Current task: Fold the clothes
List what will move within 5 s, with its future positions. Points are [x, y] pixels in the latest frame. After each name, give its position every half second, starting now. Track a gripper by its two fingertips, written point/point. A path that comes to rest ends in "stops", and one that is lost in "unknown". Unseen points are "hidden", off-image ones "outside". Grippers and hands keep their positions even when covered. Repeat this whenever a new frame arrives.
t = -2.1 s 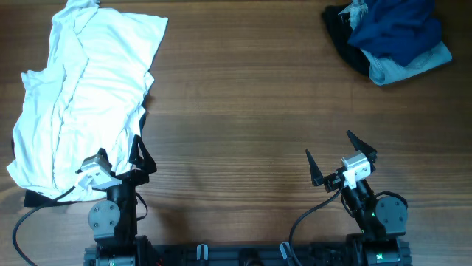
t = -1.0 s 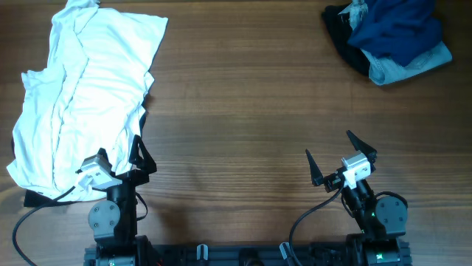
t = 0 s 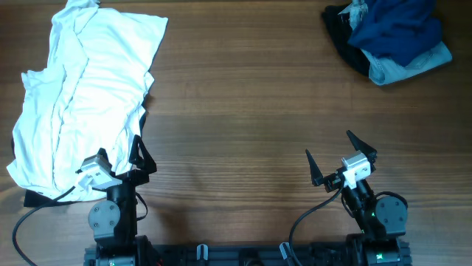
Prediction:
white Puma t-shirt: [86, 103] [86, 103] [86, 103] [86, 103] [86, 103] [86, 103] [86, 103] [86, 103] [120, 100] [195, 91] [244, 84]
black garment: [78, 118] [78, 118] [78, 118] [78, 118] [78, 118] [78, 118] [78, 118] [78, 118] [83, 118] [91, 117] [91, 117]
robot's left gripper: [103, 148]/[136, 136] [106, 146]/[139, 135] [101, 139]/[139, 131] [98, 117]/[135, 103] [106, 104]/[142, 91] [110, 90]/[141, 82] [119, 106]/[142, 102] [132, 105]/[132, 105] [158, 49]/[158, 49] [276, 28]/[276, 28] [281, 11]/[319, 21]
robot's right gripper: [308, 150]/[346, 132] [311, 146]/[351, 127] [315, 139]/[357, 119] [306, 99]/[345, 73] [292, 77]/[321, 57] [290, 64]/[319, 49] [285, 69]/[310, 60] [286, 69]/[310, 60] [293, 65]/[316, 63] [335, 67]/[352, 75] [348, 67]/[365, 77]

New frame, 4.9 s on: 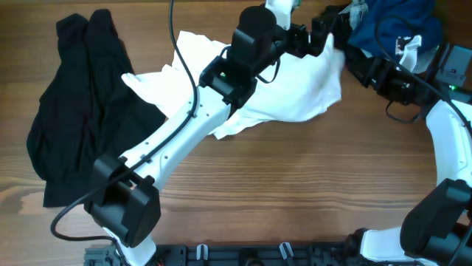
white Puma t-shirt: [243, 84] [247, 83] [247, 83] [247, 83] [247, 82] [260, 84] [293, 96] [295, 97] [298, 97] [292, 97] [276, 97]
robot's left gripper: [293, 5]/[331, 17] [139, 48]/[177, 35] [98, 62]/[133, 43] [110, 71]/[143, 54] [110, 69]/[142, 52] [111, 75]/[143, 57] [127, 69]/[159, 54] [173, 51]/[202, 41] [194, 47]/[206, 41] [188, 48]/[188, 48] [143, 21]/[143, 21]
robot's right gripper: [349, 66]/[365, 76] [273, 87]/[295, 82] [229, 132]/[244, 113] [220, 132]/[230, 118] [226, 131]/[226, 130] [291, 104]/[291, 104] [376, 102]/[376, 102] [389, 97]/[390, 97] [390, 93]/[391, 93] [391, 86]/[393, 86] [384, 76]/[385, 77]

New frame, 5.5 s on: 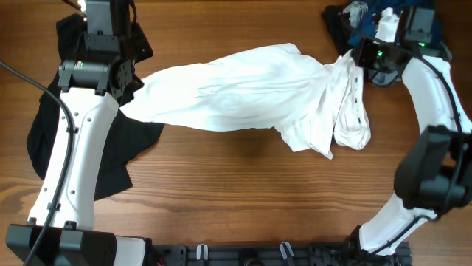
robot's left gripper: [126, 40]/[126, 40] [133, 78]/[156, 70] [123, 111]/[146, 103] [129, 118]/[148, 112] [137, 114]/[144, 111] [133, 109]/[137, 108] [122, 108]/[140, 102] [136, 106]/[136, 106] [129, 95]/[129, 95] [138, 82]/[139, 82] [129, 82]/[129, 82]
robot's right gripper: [350, 54]/[356, 55] [328, 74]/[358, 81] [313, 71]/[343, 74] [313, 70]/[343, 74] [313, 69]/[343, 73] [313, 69]/[343, 73] [313, 69]/[343, 73] [313, 69]/[343, 72] [314, 71]/[342, 74] [319, 101]/[342, 107] [308, 145]/[331, 150]

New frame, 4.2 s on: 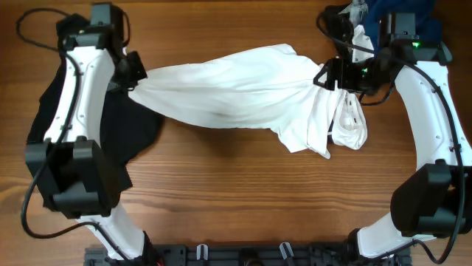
white Puma t-shirt: [262, 94] [262, 94] [262, 94] [262, 94] [262, 92] [256, 68] [243, 73] [255, 52] [274, 18] [274, 29] [261, 43]
robot's left gripper: [130, 84]/[130, 84] [131, 82]/[131, 82] [129, 82]/[129, 82] [129, 83]/[129, 83] [128, 81]/[128, 81] [50, 11]/[51, 11] [22, 8]/[22, 8] outside outside [104, 33]/[104, 33] [30, 11]/[31, 11]
robot's right gripper: [315, 81]/[340, 85] [317, 118]/[341, 124] [311, 137]/[334, 142] [310, 149]/[325, 153] [315, 132]/[316, 132] [467, 10]/[467, 10] outside outside outside outside outside

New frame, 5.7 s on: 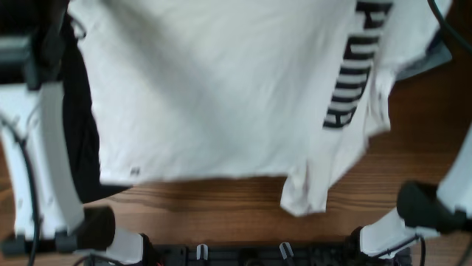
white Puma t-shirt: [243, 83] [299, 4] [229, 44] [284, 33] [254, 78] [218, 37] [284, 15] [262, 47] [251, 81] [240, 115] [241, 112]
robot's left gripper: outside outside [112, 52]/[113, 52] [84, 34]/[84, 34] outside outside outside [80, 59]/[80, 59] [94, 116]/[94, 116] [103, 169]/[103, 169] [113, 157]/[114, 157]
robot's right gripper: outside outside [320, 2]/[321, 2] outside outside outside outside [380, 5]/[380, 5] [376, 79]/[376, 79] [381, 155]/[382, 155] [365, 146]/[366, 146]

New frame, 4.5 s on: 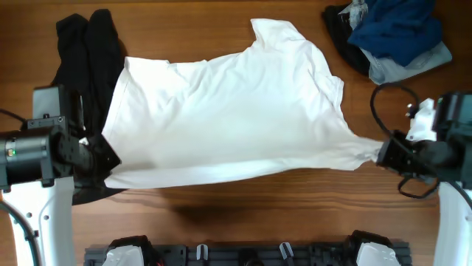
robot's left gripper: [103, 169]/[103, 169] [113, 157]/[114, 157] [125, 135]/[125, 135] [126, 121]/[131, 118] [112, 107]/[137, 93] [113, 40]/[141, 31] [135, 50]/[163, 48] [124, 61]/[150, 59] [131, 63]/[144, 62] [136, 65]/[136, 65] [135, 70]/[135, 70]
robot's right gripper: [381, 155]/[382, 155] [365, 146]/[366, 146] [346, 115]/[346, 115] [334, 108]/[341, 110] [336, 79]/[356, 85] [341, 47]/[365, 49] [338, 49]/[362, 51] [338, 49]/[363, 51] [344, 41]/[363, 43] [329, 1]/outside [288, 27]/[309, 25]

